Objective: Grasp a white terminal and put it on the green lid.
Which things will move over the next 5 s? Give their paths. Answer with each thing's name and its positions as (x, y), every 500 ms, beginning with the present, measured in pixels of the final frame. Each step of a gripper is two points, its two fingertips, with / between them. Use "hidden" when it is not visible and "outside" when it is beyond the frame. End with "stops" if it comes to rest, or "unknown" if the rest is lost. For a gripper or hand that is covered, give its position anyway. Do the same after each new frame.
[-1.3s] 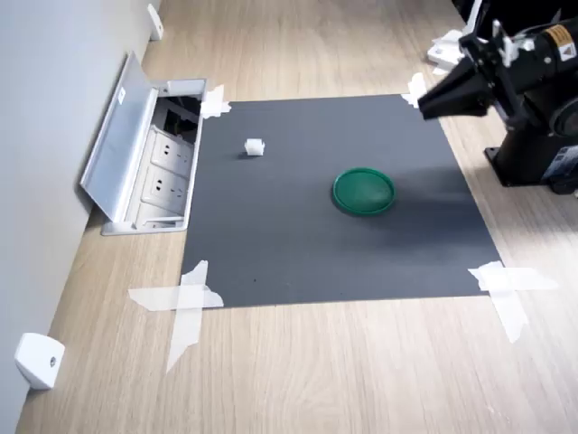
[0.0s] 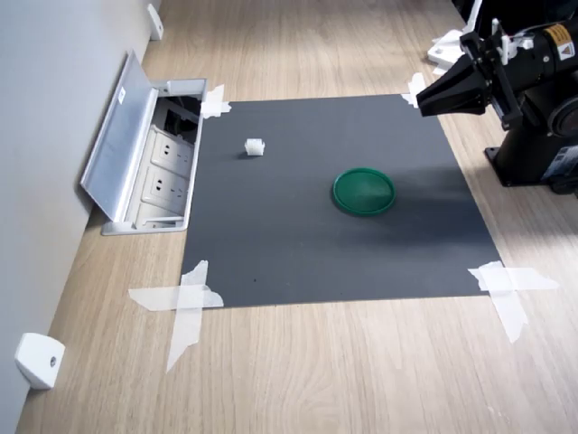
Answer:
black robot gripper: (419, 100)/(422, 111) (421, 99)/(424, 111) (394, 59)/(402, 71) (364, 88)/(372, 98) (323, 102)/(333, 122) (284, 109)/(296, 133) (256, 118)/(270, 141) (256, 132)/(269, 155) (255, 131)/(269, 154) (254, 119)/(268, 142) (254, 114)/(268, 137)

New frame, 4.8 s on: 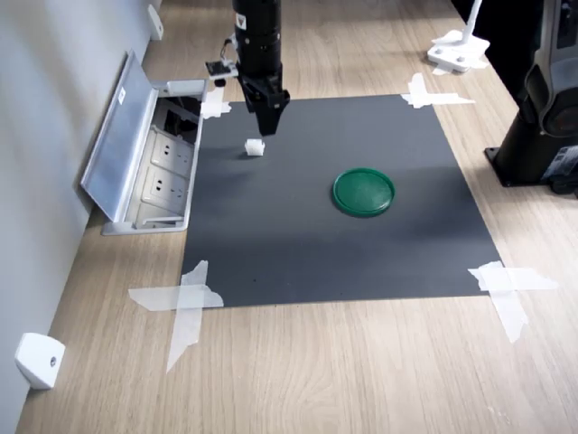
white terminal block: (255, 147) (255, 147) (255, 147) (255, 148) (271, 141) (315, 141) (360, 169) (366, 179) stops
black robot gripper: (254, 111)/(268, 135) (253, 121)/(267, 143) (251, 138)/(264, 160) (251, 146)/(260, 163) (269, 143)/(275, 151) (312, 143)/(321, 151) (356, 173)/(365, 180) (356, 179)/(374, 189) (358, 167)/(381, 181) (367, 104)/(380, 115) (385, 35)/(392, 48)

